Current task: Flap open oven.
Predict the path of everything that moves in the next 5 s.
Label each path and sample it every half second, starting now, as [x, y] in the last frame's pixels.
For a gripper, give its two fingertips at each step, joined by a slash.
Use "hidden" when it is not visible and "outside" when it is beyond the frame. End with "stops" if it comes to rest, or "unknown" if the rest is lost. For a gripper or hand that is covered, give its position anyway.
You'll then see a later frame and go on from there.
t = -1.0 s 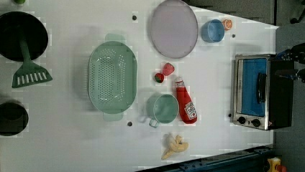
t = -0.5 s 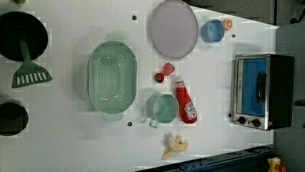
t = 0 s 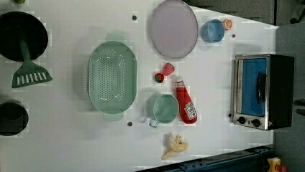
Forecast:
blue oven door with black handle: [254, 87] [254, 87] [254, 87] [254, 87] [254, 87] [254, 87] [253, 87] [251, 87] [245, 87] [237, 87] [229, 86]
robot gripper: [293, 103]/[296, 112] [282, 104]/[284, 109] [279, 99]/[280, 103] [275, 95]/[276, 98] [270, 92]/[270, 95] [265, 91]/[265, 94] [260, 89]/[260, 92] [253, 88]/[253, 91] [242, 87]/[242, 90] [227, 86]/[227, 89] [215, 87]/[215, 90]

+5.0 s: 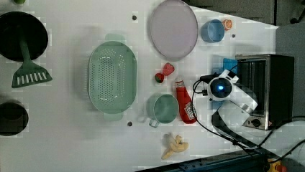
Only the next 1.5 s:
robot gripper: [214, 87]/[214, 90] [217, 85]/[217, 88] [227, 77]/[230, 80] [270, 85]/[272, 88]

